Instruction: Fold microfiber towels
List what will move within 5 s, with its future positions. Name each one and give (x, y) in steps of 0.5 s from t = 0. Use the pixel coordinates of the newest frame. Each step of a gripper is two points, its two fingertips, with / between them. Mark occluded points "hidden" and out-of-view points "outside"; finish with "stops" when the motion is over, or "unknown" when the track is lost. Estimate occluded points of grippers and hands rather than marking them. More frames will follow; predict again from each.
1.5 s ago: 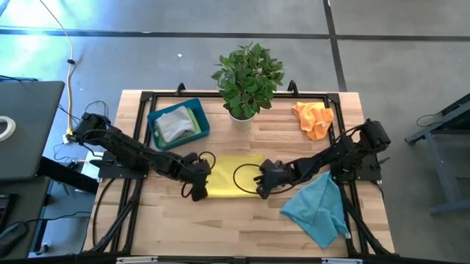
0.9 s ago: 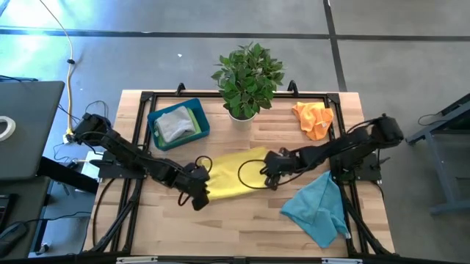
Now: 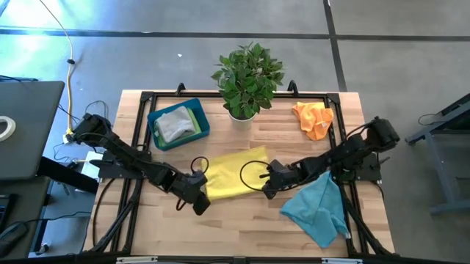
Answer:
yellow microfiber towel: (237, 173) (244, 171) (251, 169) (251, 169) (251, 169) (251, 169) (251, 168) (252, 165) (258, 160) (269, 155) (277, 154)
robot's left gripper: (206, 197)/(209, 201) (204, 203)/(206, 208) (202, 202)/(203, 208) (191, 200)/(192, 206) (187, 197)/(187, 203) (186, 196)/(186, 202) (187, 196)/(187, 202) (190, 194)/(191, 200) (195, 193)/(197, 198) (197, 191)/(199, 197) (198, 190)/(200, 195)
robot's right gripper: (264, 187)/(269, 182) (276, 173)/(281, 168) (246, 190)/(247, 181) (236, 200)/(236, 192) (233, 202)/(233, 193) (234, 201)/(234, 193) (235, 196)/(235, 195) (247, 175)/(247, 175) (255, 156)/(255, 156) (279, 143)/(279, 143) (290, 146)/(290, 146)

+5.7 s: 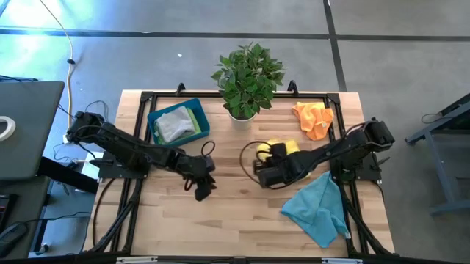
yellow microfiber towel: (283, 158) (276, 163) (271, 169) (275, 174) (279, 177) (279, 178) (279, 178) (279, 178) (278, 178) (264, 177) (256, 177)
robot's left gripper: (215, 183)/(216, 188) (216, 181)/(217, 186) (216, 182)/(216, 187) (216, 182)/(216, 187) (216, 182)/(216, 187) (217, 181)/(217, 186) (227, 177)/(228, 182) (229, 179)/(232, 181) (237, 189)/(240, 191) (241, 183)/(243, 186) (242, 173)/(243, 179)
robot's right gripper: (268, 160)/(268, 160) (253, 166)/(253, 166) (280, 167)/(280, 167) (291, 172)/(291, 172) (299, 171)/(299, 171) (294, 183)/(300, 182) (293, 176)/(300, 173) (299, 174)/(306, 171) (292, 182)/(297, 180) (269, 177)/(273, 174) (269, 173)/(273, 170)

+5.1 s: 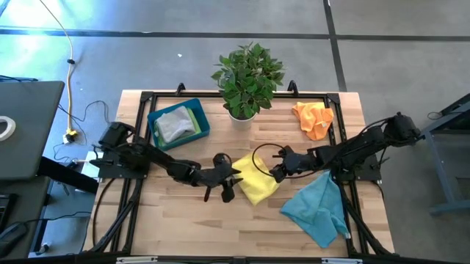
yellow microfiber towel: (254, 177) (254, 177) (254, 177) (251, 182) (244, 193) (239, 199) (238, 199) (238, 197) (237, 192) (234, 186) (227, 162)
robot's left gripper: (241, 172)/(243, 178) (240, 171)/(241, 177) (236, 173)/(238, 178) (232, 178)/(234, 184) (224, 195)/(225, 201) (221, 182)/(224, 187) (217, 179)/(221, 184) (222, 176)/(228, 182) (226, 181)/(231, 186) (229, 180)/(229, 180) (222, 153)/(223, 153)
robot's right gripper: (270, 172)/(274, 170) (272, 172)/(276, 169) (277, 173)/(282, 170) (278, 173)/(283, 170) (270, 168)/(274, 167) (259, 173)/(263, 170) (251, 205)/(254, 201) (255, 201)/(258, 196) (252, 193)/(255, 187) (251, 191)/(255, 186) (257, 182)/(260, 177)

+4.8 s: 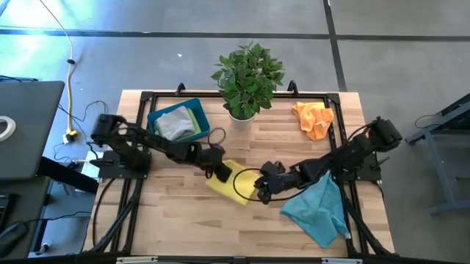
yellow microfiber towel: (233, 182) (218, 132) (197, 125) (182, 123) (178, 125) stops
orange microfiber towel: (314, 120) (314, 120) (314, 120) (314, 120) (314, 120) (314, 120) (314, 120) (313, 120) (313, 120) (310, 124) (296, 145)
robot's left gripper: (227, 171)/(227, 171) (212, 124)/(212, 124) (186, 115)/(187, 116) (164, 120)/(165, 120) (162, 122)/(166, 124) (177, 119)/(184, 121) (217, 140)/(218, 145) (219, 147)/(219, 154) (218, 148)/(218, 154) (218, 148)/(218, 154) (215, 152)/(216, 159)
robot's right gripper: (254, 186)/(258, 181) (257, 182)/(260, 176) (257, 180)/(260, 175) (257, 179)/(260, 174) (257, 181)/(260, 176) (272, 165)/(277, 161) (298, 139)/(304, 136) (302, 130)/(308, 127) (306, 131)/(310, 127) (308, 130)/(308, 130) (284, 158)/(284, 158)

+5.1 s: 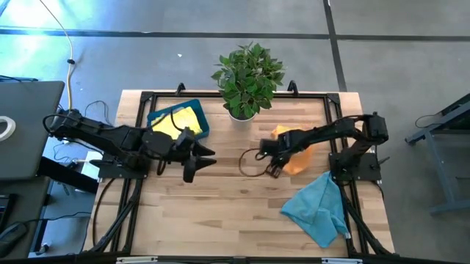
orange microfiber towel: (294, 149) (274, 162) (255, 174) (245, 180) (243, 178) (240, 175) (240, 174) (239, 173) (236, 170) stops
robot's left gripper: (215, 153)/(217, 161) (221, 163)/(223, 170) (224, 166)/(224, 175) (233, 163)/(235, 172) (231, 158)/(234, 166) (221, 155)/(225, 163) (222, 161)/(226, 169) (225, 143)/(231, 150) (216, 144)/(221, 151) (212, 150)/(216, 156) (214, 155)/(216, 159)
robot's right gripper: (277, 164)/(277, 164) (241, 174)/(241, 174) (240, 177)/(240, 177) (235, 171)/(235, 171) (233, 167)/(233, 167) (234, 166)/(234, 166) (234, 158)/(234, 158) (231, 156)/(231, 156) (230, 154)/(230, 154) (230, 156)/(230, 156) (228, 158)/(228, 158)

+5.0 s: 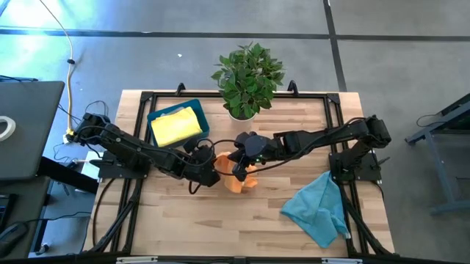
orange microfiber towel: (235, 172) (235, 172) (233, 172) (228, 178) (228, 180) (227, 180) (227, 181) (222, 182) (216, 183) (212, 181) (218, 172)
robot's left gripper: (214, 155)/(216, 159) (214, 156)/(216, 160) (214, 162)/(215, 162) (211, 182)/(211, 182) (211, 175)/(211, 175) (210, 175)/(210, 175) (210, 175)/(210, 175) (210, 175)/(210, 175) (199, 178)/(199, 178) (188, 176)/(188, 176) (184, 170)/(184, 170)
robot's right gripper: (228, 158)/(228, 158) (227, 157)/(227, 157) (226, 157)/(226, 157) (236, 168)/(237, 163) (235, 191)/(234, 186) (236, 186)/(236, 179) (231, 187)/(231, 180) (234, 197)/(234, 192) (237, 191)/(237, 191) (247, 169)/(247, 169) (251, 155)/(251, 155)

